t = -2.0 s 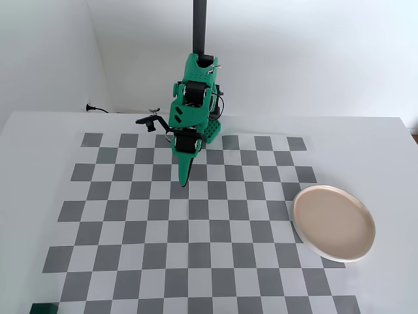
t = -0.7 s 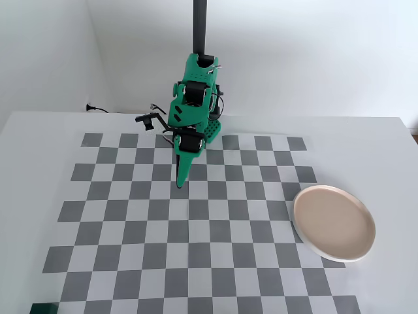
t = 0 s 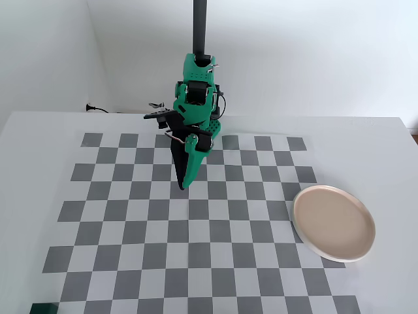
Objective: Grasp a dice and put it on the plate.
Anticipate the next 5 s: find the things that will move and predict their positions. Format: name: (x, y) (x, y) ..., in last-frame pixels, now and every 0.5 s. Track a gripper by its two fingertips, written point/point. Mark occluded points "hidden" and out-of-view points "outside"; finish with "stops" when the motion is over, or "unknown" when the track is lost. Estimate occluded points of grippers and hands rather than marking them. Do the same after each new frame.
gripper: (182, 190)/(182, 190) (180, 188)/(182, 189) (178, 183)/(186, 183) (111, 191)/(117, 193) (47, 203)/(57, 210) (43, 228)/(60, 241) (30, 264)/(46, 278) (15, 278)/(30, 294) (17, 288)/(33, 307) (18, 300)/outside (22, 304)/outside

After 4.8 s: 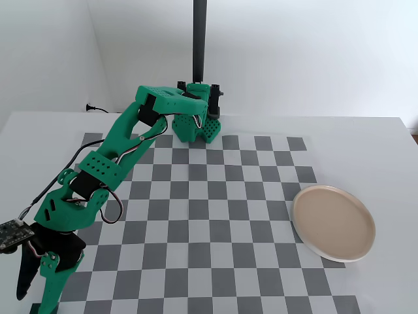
dark green cube: (43, 312) (43, 312) (42, 313) (41, 313) (41, 313) (40, 313) (40, 313) (40, 313) (39, 313) (36, 312) (32, 311)
gripper: (16, 303)/outside (31, 307)/outside outside outside outside (26, 312)/outside outside stops

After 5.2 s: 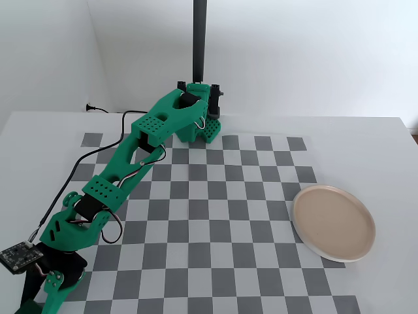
dark green cube: (30, 311) (36, 309) (45, 307) (44, 304) (38, 307) (49, 310) (81, 311) (130, 304) (185, 292) (237, 273) (283, 259)
gripper: outside outside outside (37, 310)/outside outside outside outside outside (176, 302)/(193, 304) (231, 284)/(247, 282) (282, 272)/(297, 267)

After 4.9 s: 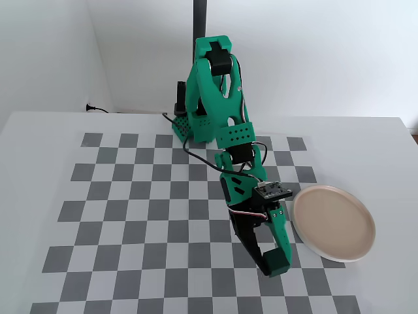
dark green cube: (276, 262) (315, 247) (328, 245) (341, 243) (347, 242) (343, 243) stops
gripper: (272, 275)/(287, 270) (312, 260)/(323, 252) (328, 249)/(336, 241) (344, 256)/(351, 247) (346, 251)/(358, 236) (341, 256)/(357, 239) (337, 269)/(359, 253) (290, 283)/(321, 272) (211, 263)/(251, 264) (184, 218)/(213, 219) (189, 202)/(189, 202)

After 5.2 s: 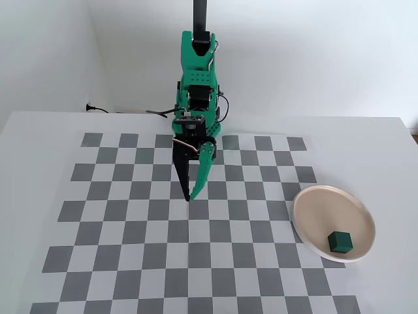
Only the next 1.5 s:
gripper: (189, 202)/(189, 202) (191, 200)/(191, 200) (186, 199)/(186, 199) (188, 189)/(188, 189)

